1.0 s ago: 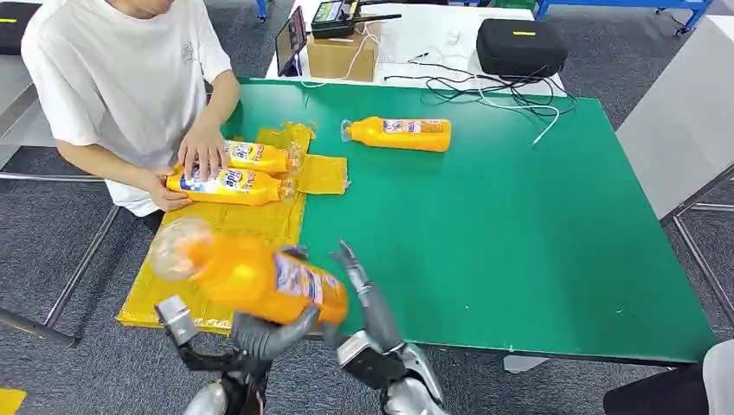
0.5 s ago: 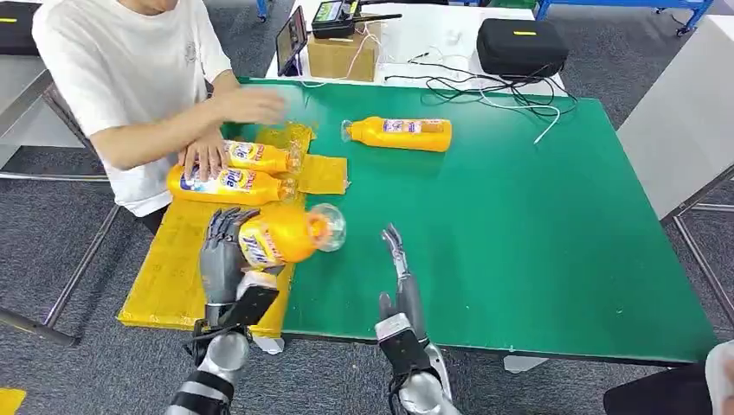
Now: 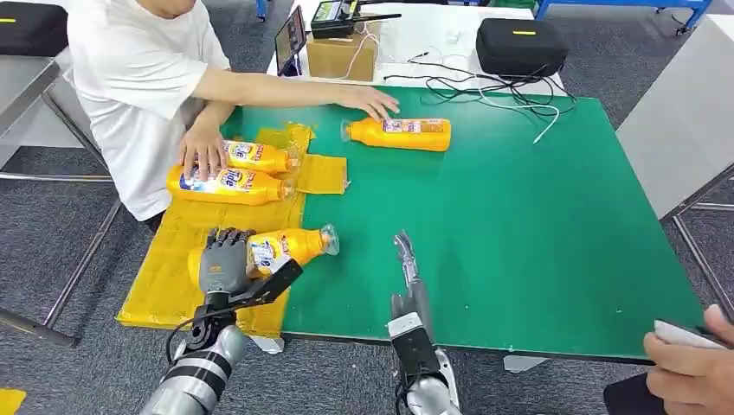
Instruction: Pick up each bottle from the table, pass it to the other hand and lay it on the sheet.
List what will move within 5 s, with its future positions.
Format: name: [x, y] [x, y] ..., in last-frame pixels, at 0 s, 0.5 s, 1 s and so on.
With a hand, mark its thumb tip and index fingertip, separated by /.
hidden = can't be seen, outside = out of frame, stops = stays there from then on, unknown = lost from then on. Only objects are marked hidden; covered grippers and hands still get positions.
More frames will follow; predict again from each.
orange detergent bottle: [262, 252] [271, 242] [277, 238] [280, 241] [237, 219] [224, 213] stops
orange detergent bottle: [399, 133] [423, 201] [420, 257] [398, 275] [393, 267] [390, 270] [391, 267] [394, 260] [385, 254] [370, 258] [355, 266]
left robot hand: [282, 271]/[251, 230] [286, 268]/[269, 212] [287, 252]/[260, 191] [274, 213]/[206, 157] [253, 226]/[168, 174] [255, 228]/[169, 176] [266, 237]/[189, 183] [277, 250]/[211, 193] [284, 273]/[230, 219] [304, 305]/[261, 244] [327, 337]/[296, 267]
right robot hand: [396, 296]/[397, 237] [403, 290]/[407, 236] [397, 293]/[407, 236] [370, 313]/[394, 243] [414, 292]/[440, 227] [411, 296]/[422, 232] [405, 291]/[411, 235] [402, 282]/[406, 237] [405, 280]/[399, 239] [387, 290]/[388, 243] [361, 302]/[377, 247]
human hand on the left: [374, 116]/[398, 110] [395, 192]/[423, 189] [366, 237]/[390, 240] [279, 226]/[297, 245] [204, 202]/[225, 224] [152, 238]/[155, 254] outside outside outside outside [141, 197]/[147, 209]
human hand on the right: [181, 159]/[187, 179] [187, 159]/[193, 179] [188, 159]/[194, 178] [183, 157]/[191, 177] [183, 158]/[190, 177] [132, 126]/[131, 146] [137, 138]/[136, 156] [159, 163]/[162, 178] [164, 171]/[168, 184] [162, 167]/[167, 180] [162, 162]/[167, 175]
bystander's hand: [711, 310]/[646, 339] outside outside outside [724, 157]/[729, 147] [726, 218]/[731, 210] [725, 221]/[731, 221] [723, 204]/[730, 215] outside outside outside

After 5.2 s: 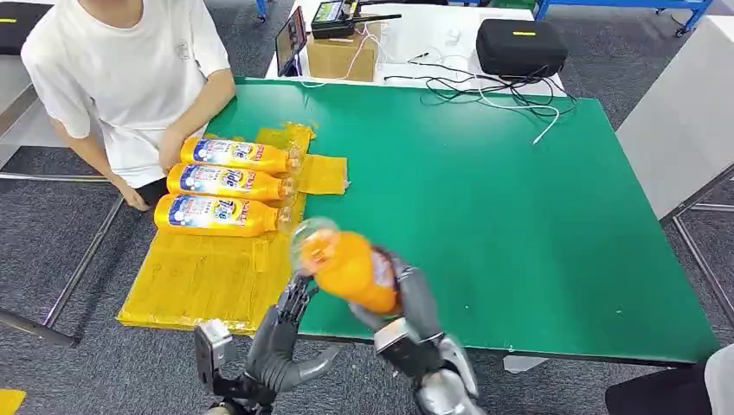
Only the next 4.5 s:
orange detergent bottle: [350, 269] [315, 284] [281, 299] [280, 283] [281, 261] [264, 269] [247, 276] [255, 257] [262, 263] [267, 277]
left robot hand: [336, 350]/[310, 276] [329, 336]/[302, 274] [322, 322]/[294, 272] [319, 303]/[286, 259] [317, 279]/[279, 242] [298, 285]/[268, 245] [279, 292]/[257, 249] [289, 272]/[272, 230] [286, 290]/[281, 235] [292, 296]/[277, 223]
right robot hand: [351, 307]/[373, 249] [338, 322]/[331, 258] [325, 336]/[290, 267] [337, 326]/[329, 254] [354, 312]/[383, 235] [391, 316]/[416, 234] [428, 321]/[448, 233] [435, 312]/[459, 227] [444, 312]/[473, 229] [454, 318]/[496, 233]
human hand on the left: [141, 197]/[147, 209] outside outside outside outside outside outside outside [201, 170]/[212, 175] [230, 110]/[242, 111]
human hand on the right: [162, 160]/[167, 173] [157, 87]/[157, 101] [153, 13]/[146, 30] [154, 11]/[147, 28] [158, 11]/[150, 28] [159, 11]/[153, 27] [159, 11]/[155, 26] [168, 16]/[166, 8] [184, 20]/[188, 5] [189, 16]/[192, 3]

